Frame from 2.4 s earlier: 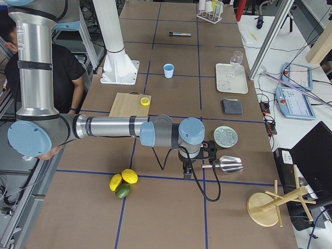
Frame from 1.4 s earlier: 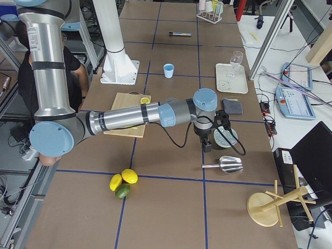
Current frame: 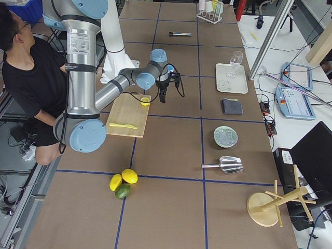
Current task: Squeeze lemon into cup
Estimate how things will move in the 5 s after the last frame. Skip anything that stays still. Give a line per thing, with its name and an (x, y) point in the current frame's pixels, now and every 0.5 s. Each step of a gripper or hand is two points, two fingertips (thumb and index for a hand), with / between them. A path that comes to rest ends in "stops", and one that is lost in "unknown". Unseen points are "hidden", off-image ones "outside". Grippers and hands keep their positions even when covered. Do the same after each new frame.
hand on the left: outside outside outside outside outside outside (48, 132)/(59, 138) (53, 135)/(59, 141) (57, 137)/(60, 145) (62, 140)/(60, 149) outside
robot's right gripper: (167, 92)/(166, 103) (156, 89)/(154, 99) (149, 92)/(148, 101) (147, 94)/(145, 104) (144, 96)/(142, 106) (143, 97)/(142, 106) (143, 97)/(142, 106) (145, 98)/(143, 107) stops

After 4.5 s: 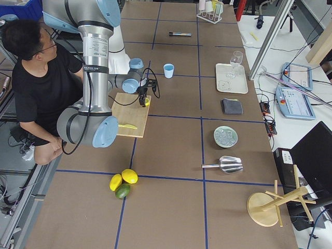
yellow lemon slice: (146, 101) (146, 101) (147, 101) (147, 100) (147, 99) (150, 91) (152, 83) (157, 75) (166, 63) (171, 59) (171, 59)
robot's right gripper: (145, 99)/(144, 107) (145, 99)/(144, 106) (145, 98)/(145, 105) (145, 98)/(145, 104) (145, 97)/(145, 102) (145, 94)/(144, 98) (147, 84)/(147, 89) (155, 72)/(154, 77) (165, 59)/(165, 63) (171, 55)/(170, 60) (170, 57)/(169, 61)

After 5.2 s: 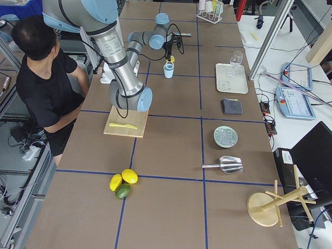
yellow lemon slice: (172, 60) (171, 59) (169, 64) (169, 69) (169, 69) hidden hidden hidden hidden hidden hidden
robot's left gripper: outside outside outside outside outside/(190, 1) outside/(191, 4) (187, 16)/(187, 21) (185, 26)/(185, 31) (183, 32)/(183, 37) stops
robot's right gripper: (169, 58)/(168, 62) (168, 58)/(168, 63) (169, 57)/(167, 63) (170, 57)/(168, 66) (175, 65)/(174, 74) (179, 73)/(179, 83) (183, 88)/(186, 101) (184, 100)/(187, 115) stops

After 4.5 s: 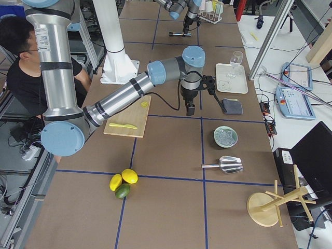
steel muddler with black tip: (180, 34) (180, 34) (181, 33) (183, 31) (186, 27) (188, 23) (184, 24) (178, 32) (175, 42) (174, 49) (176, 51)
robot's left gripper: (183, 33)/(183, 38) (183, 34)/(183, 38) (184, 35)/(184, 37) (187, 33)/(187, 34) (195, 24)/(194, 25) (195, 23)/(194, 24) (192, 17)/(191, 18) (182, 29)/(182, 29) (179, 38)/(178, 38) (179, 45)/(178, 46) (181, 46)/(180, 47)
robot's right gripper: (185, 100)/(188, 115) (185, 100)/(189, 114) (186, 100)/(189, 114) (186, 99)/(189, 114) (185, 102)/(188, 117) (184, 110)/(185, 126) (183, 114)/(183, 130) (182, 116)/(182, 132) (181, 117)/(181, 133) stops

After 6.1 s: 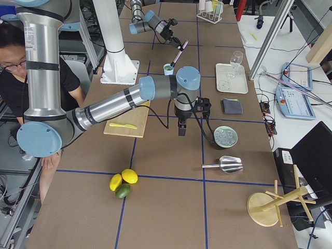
steel muddler with black tip: (179, 54) (178, 55) (177, 55) (176, 56) (175, 58) (177, 56) (180, 53) (183, 50) (187, 37) (190, 24) (190, 17)
robot's left gripper: (184, 51)/(183, 52) (182, 50)/(181, 51) (182, 50)/(181, 51) (181, 52)/(180, 52) (180, 54)/(179, 54) (180, 56)/(179, 57) (179, 56)/(178, 57) (187, 49)/(186, 50) (196, 39)/(195, 40) (201, 24)/(200, 25) (193, 15)/(193, 16)
robot's right gripper: (181, 118)/(181, 134) (181, 118)/(181, 134) (181, 118)/(181, 134) (181, 118)/(181, 134) (181, 118)/(181, 134) (181, 118)/(181, 134) (182, 118)/(181, 134) (181, 118)/(181, 135) (180, 120)/(180, 136) (181, 124)/(180, 141) (181, 131)/(181, 148)

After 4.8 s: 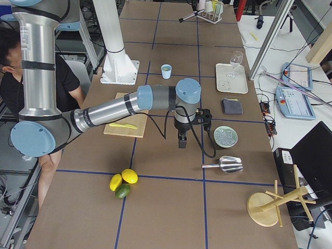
steel muddler with black tip: (191, 16) (188, 19) (185, 23) (183, 26) (182, 30) (182, 33) stops
hand on the left: (56, 155)/(53, 165) (56, 154)/(54, 164) (56, 154)/(54, 164) (56, 155)/(54, 165) (57, 158)/(52, 168) (57, 161)/(50, 171) (58, 160)/(50, 171) (56, 161)/(47, 170) stops
robot's left gripper: (197, 16)/(197, 17) (189, 16)/(189, 18) (187, 23)/(187, 25) (186, 30)/(186, 32) (185, 30)/(185, 34) (188, 25)/(187, 32) (199, 11)/(198, 17) outside/(197, 5) outside/(189, 1) outside/(187, 0) outside/(187, 1)
robot's right gripper: (181, 128)/(181, 145) (183, 133)/(183, 151) (183, 137)/(184, 155) (184, 136)/(185, 154) (185, 136)/(185, 154) (185, 137)/(185, 154) (184, 146)/(184, 164) (187, 157)/(187, 175) (188, 155)/(188, 174) stops

